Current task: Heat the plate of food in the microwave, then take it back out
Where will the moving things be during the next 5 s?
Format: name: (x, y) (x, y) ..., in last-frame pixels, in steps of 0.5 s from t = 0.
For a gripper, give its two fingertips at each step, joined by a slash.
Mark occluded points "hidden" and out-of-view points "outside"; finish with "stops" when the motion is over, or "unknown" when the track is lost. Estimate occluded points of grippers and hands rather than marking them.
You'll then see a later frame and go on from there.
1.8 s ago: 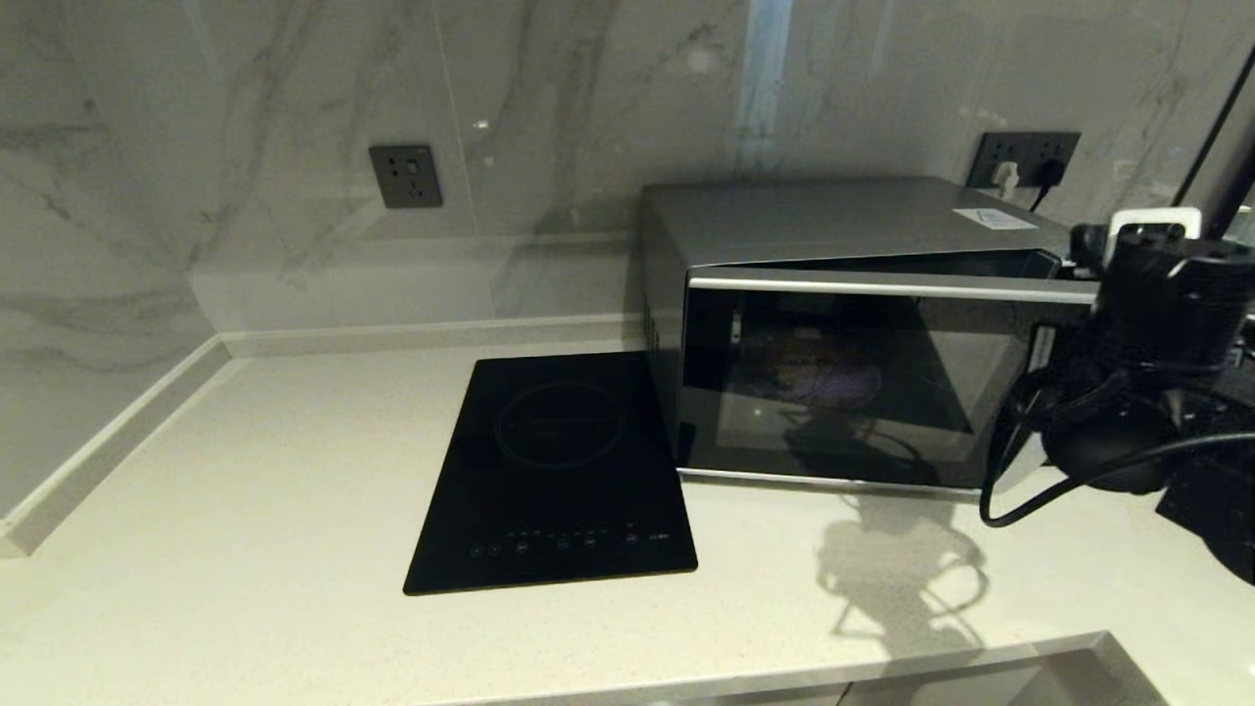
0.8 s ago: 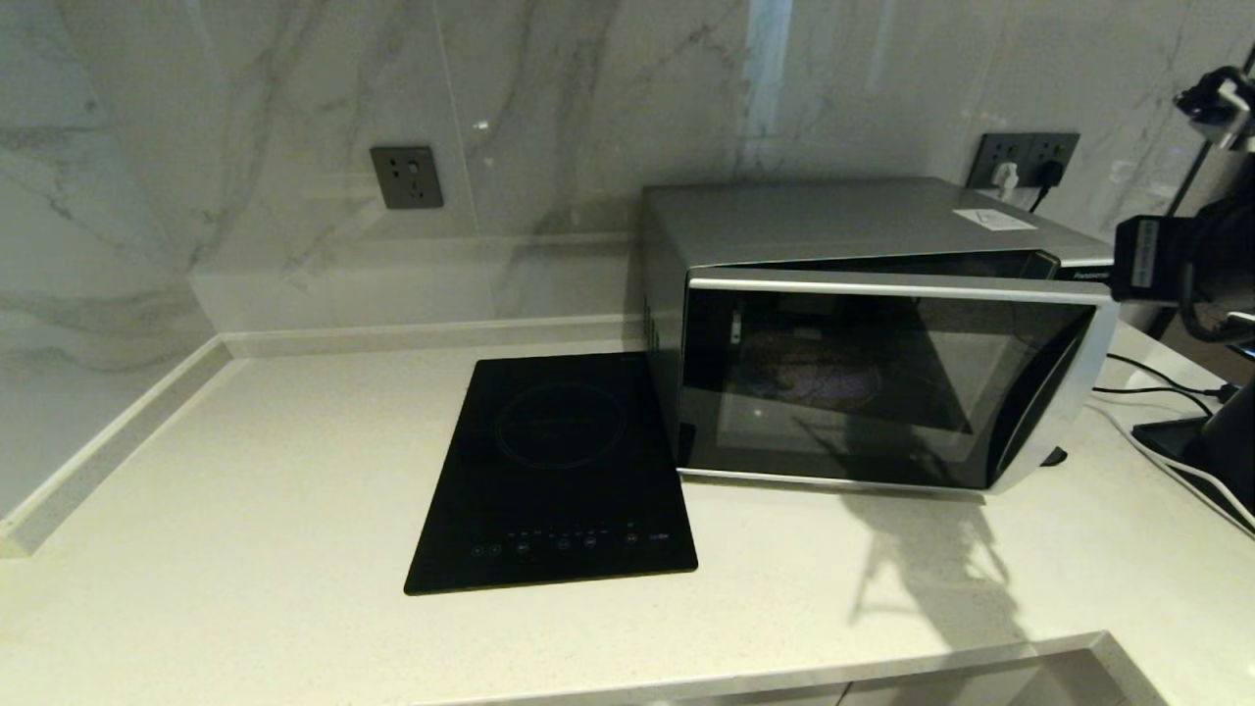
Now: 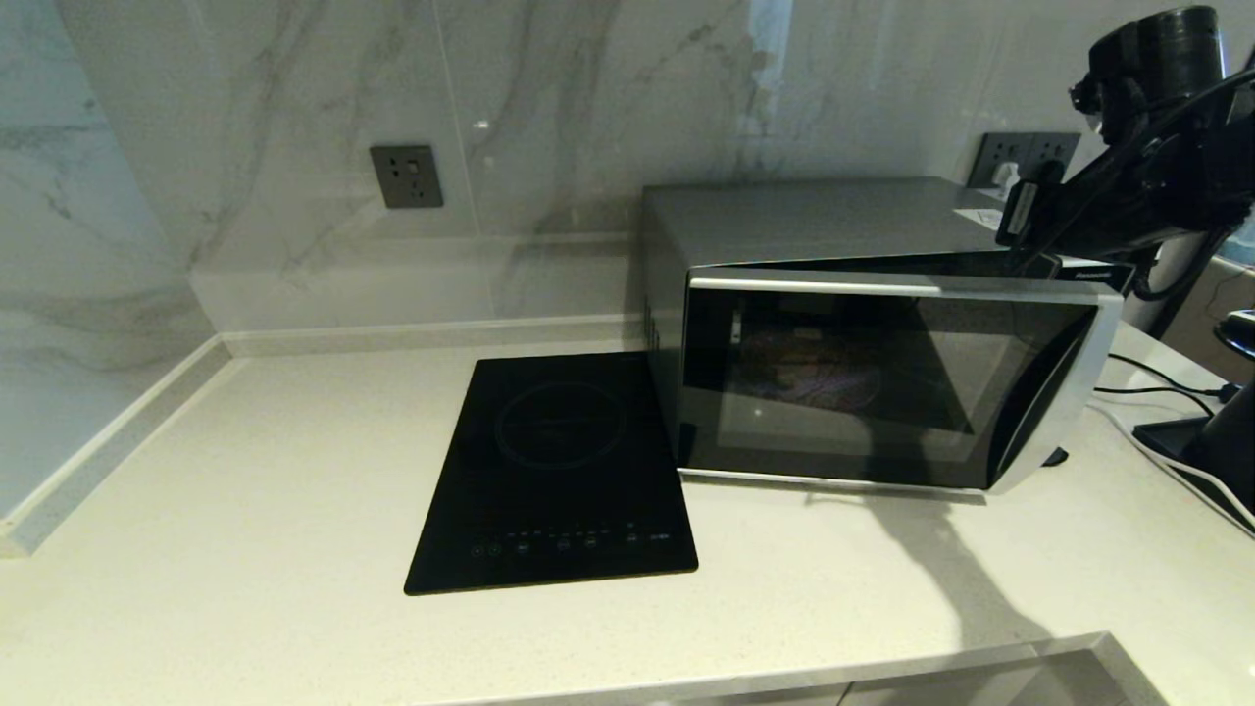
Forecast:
microwave door: (878, 382) (880, 384) (890, 393) (904, 411) (914, 436) (917, 454) (920, 472) (917, 492) (881, 519) (811, 540) (764, 548)
robot's right gripper: (1028, 235)/(1030, 236) (1028, 264)/(1030, 264) (1040, 285)/(1042, 286) (1055, 305)/(1058, 306) (1033, 334)/(1036, 335) (1024, 365)/(1027, 366) (1046, 371)/(1049, 371) (1033, 402)/(1037, 403) (1006, 425)/(1010, 425) (932, 455)/(936, 455) (1021, 412)/(1025, 412)

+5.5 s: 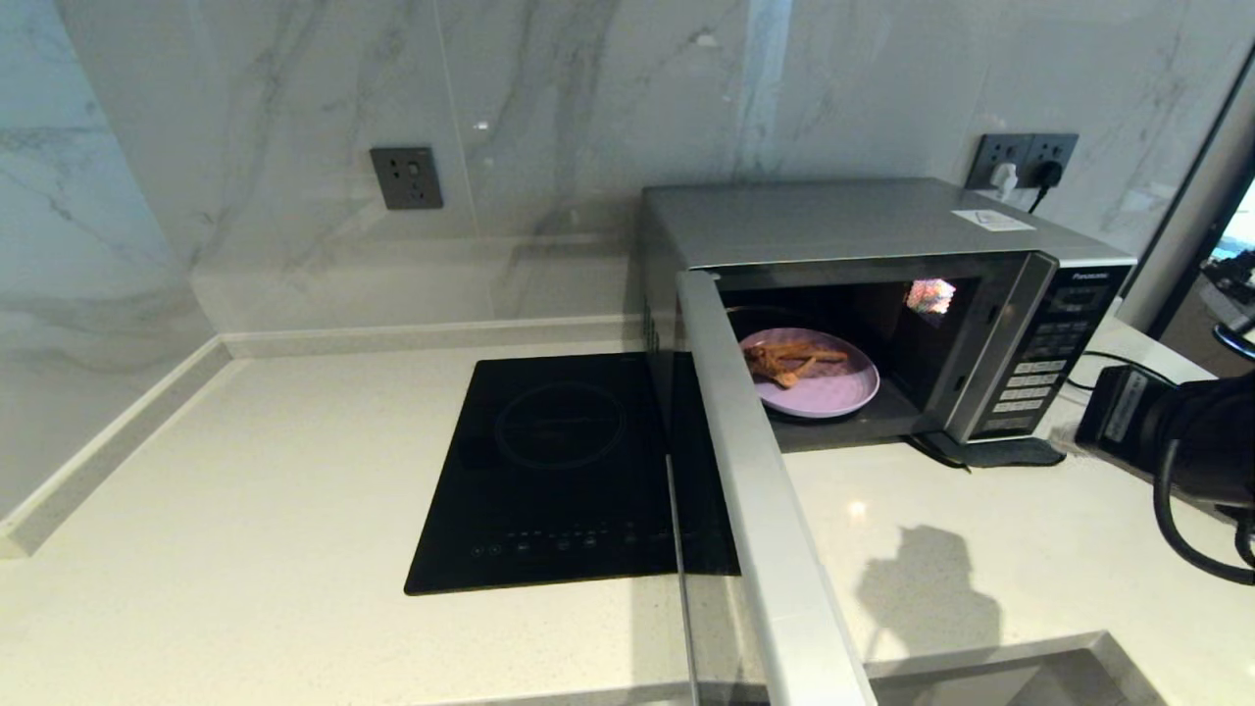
robot's right gripper: (1050, 426)/(1052, 427) (999, 402)/(1010, 411) (940, 401)/(989, 445) (904, 377)/(962, 429) (866, 365)/(921, 416) (846, 366)/(899, 416) (836, 379)/(889, 428) (830, 391)/(884, 439) (835, 398)/(890, 446) stops

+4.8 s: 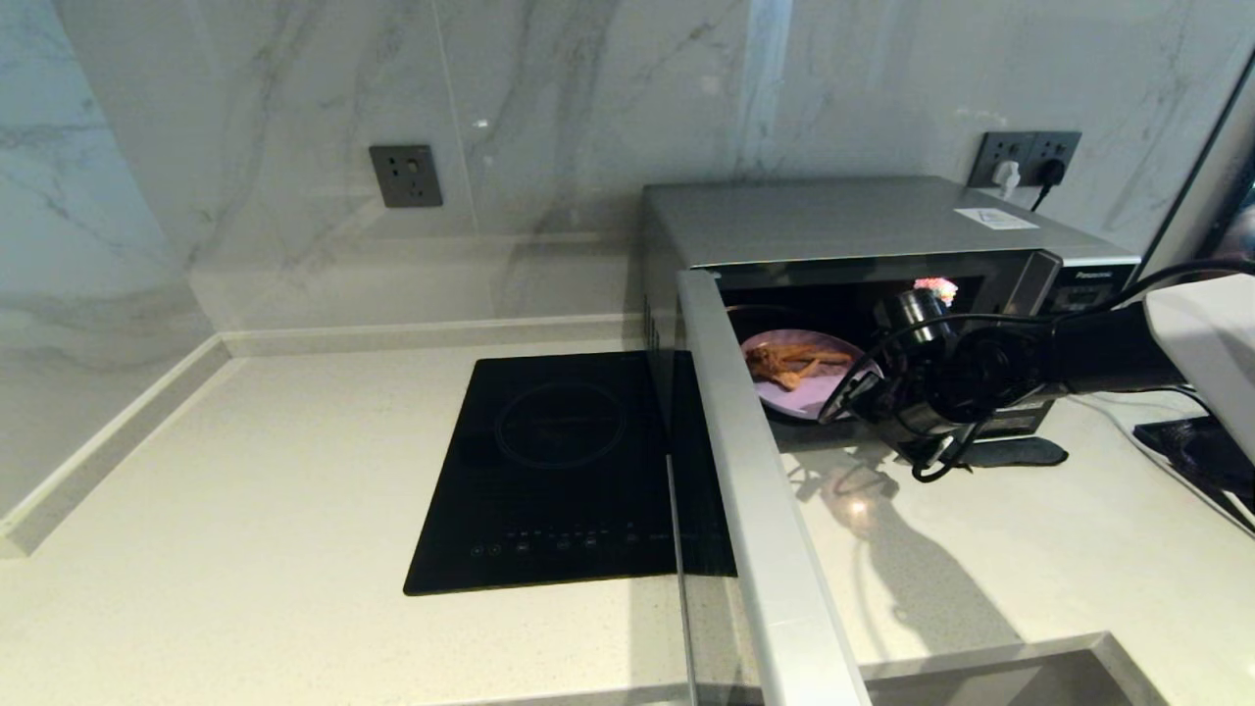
purple plate of food: (808, 375) (810, 375) (806, 375) (800, 380) (800, 387) (808, 393) (818, 396) (851, 403) (940, 425) (1055, 453) (1171, 481)
robot's right gripper: (842, 401)/(899, 449) (837, 395)/(893, 443) (839, 402)/(882, 439) (861, 413)/(864, 416) (864, 408)/(867, 411) (874, 406)/(876, 408) (888, 404)/(891, 407) (923, 413)/(927, 416) (1011, 443)/(1015, 447) (1158, 470)/(1163, 474) outside

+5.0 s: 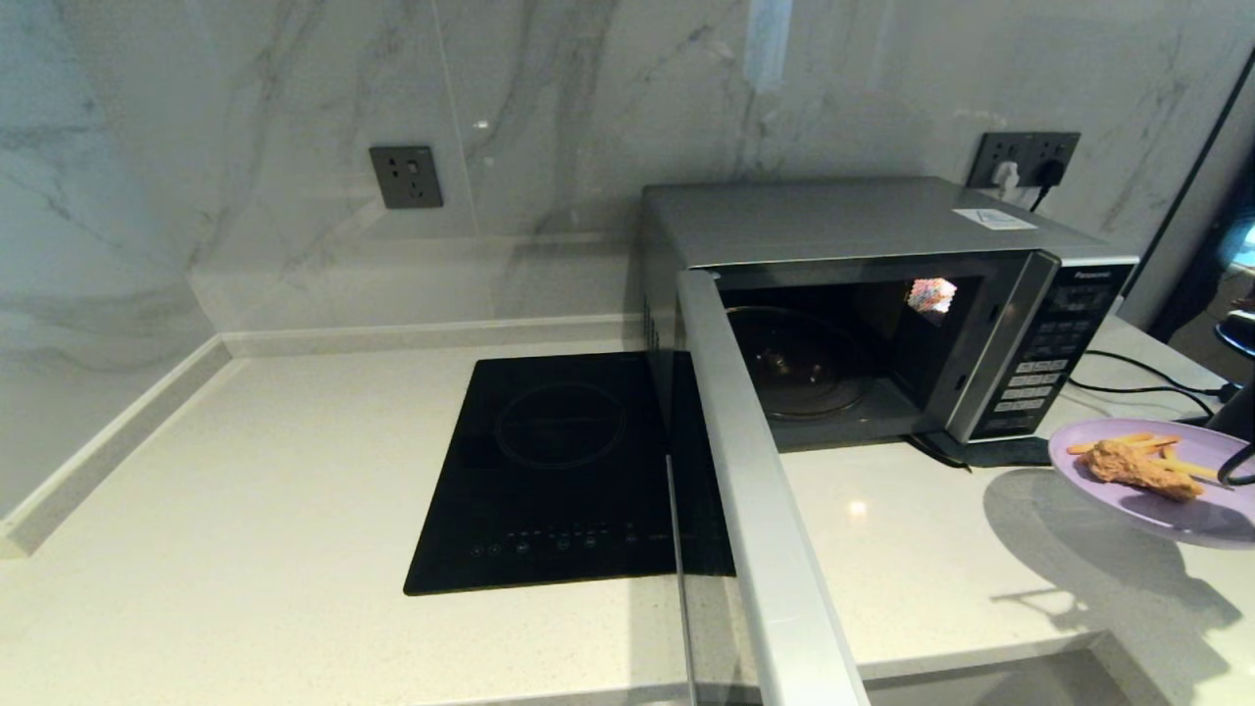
purple plate of food: (1171, 481) (1204, 527) (1234, 567) (1238, 570) stops
robot's right gripper: outside outside outside outside outside outside outside (1247, 256)/outside (1149, 238)/(1222, 275) (983, 264)/(986, 265) (730, 281)/(734, 281)

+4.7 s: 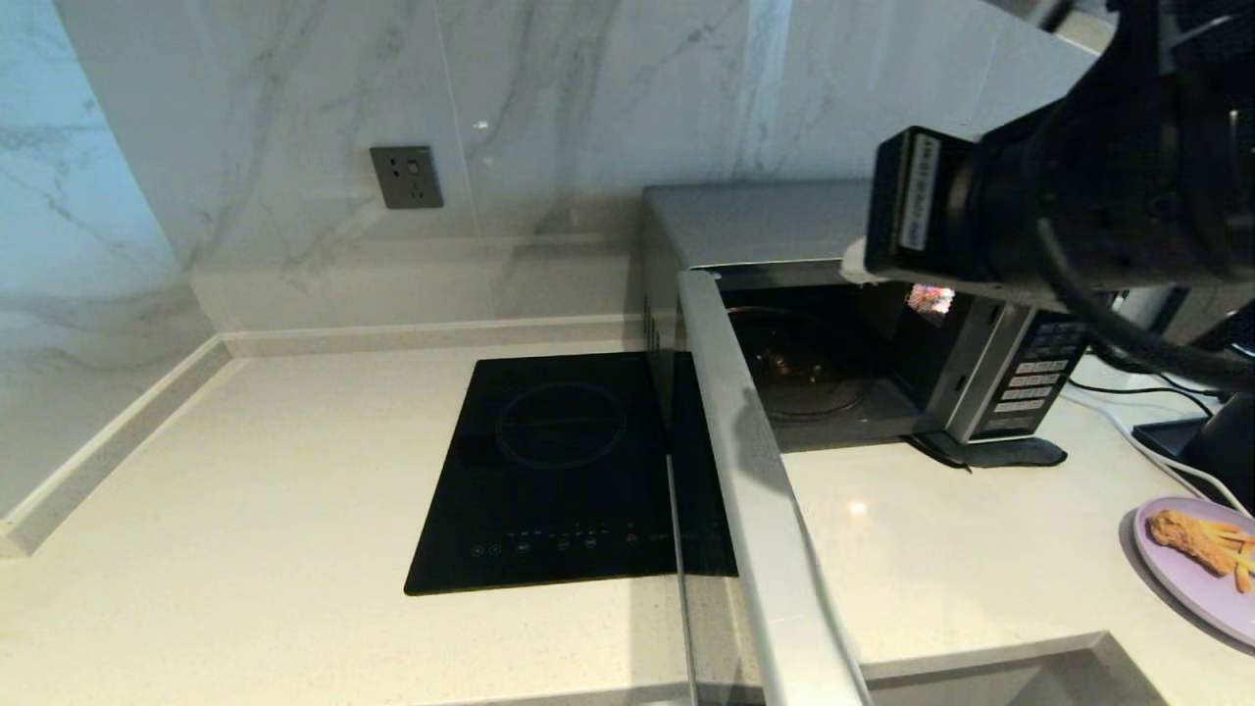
microwave door: (739, 549) (739, 549) (742, 549) (764, 547) (786, 546) (845, 532) (895, 510) (918, 488) (921, 467) (917, 440) (910, 423)
robot's right gripper: (848, 255)/(852, 256) (670, 345)/(675, 345) (662, 447)/(666, 447) (667, 495)/(671, 494) (707, 482)/(711, 482) (782, 448)/(786, 448) (863, 441)/(867, 442) (926, 427)/(930, 427) (968, 409)/(972, 410) (990, 381)/(993, 382) (1000, 358)/(1004, 359)

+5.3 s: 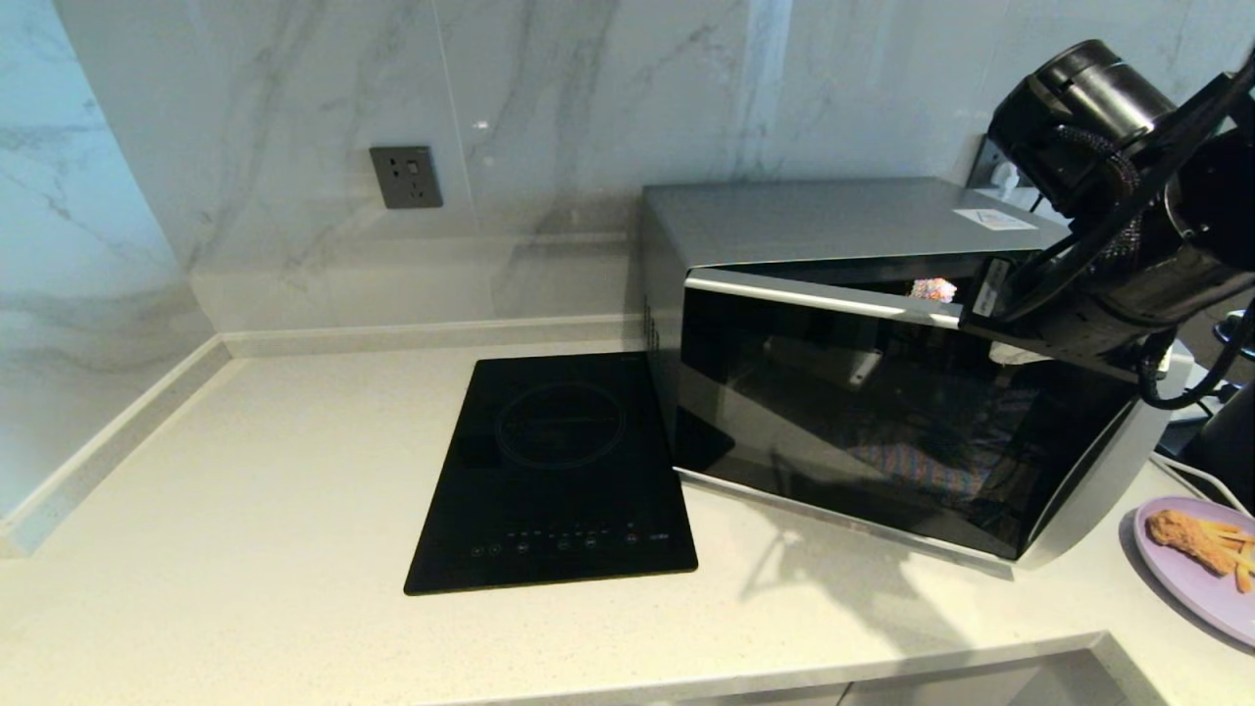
microwave door: (906, 414) (899, 403) (890, 392) (876, 379) (868, 373) (862, 371) stops
robot's right gripper: (997, 348)/(1000, 349) (978, 331)/(981, 332) (959, 330)/(962, 331) (961, 314)/(963, 315) (957, 299)/(959, 300) (946, 291)/(948, 292) (935, 291)/(938, 292) (930, 285)/(932, 286) (951, 283)/(953, 284) (1101, 299)/(1104, 300) outside

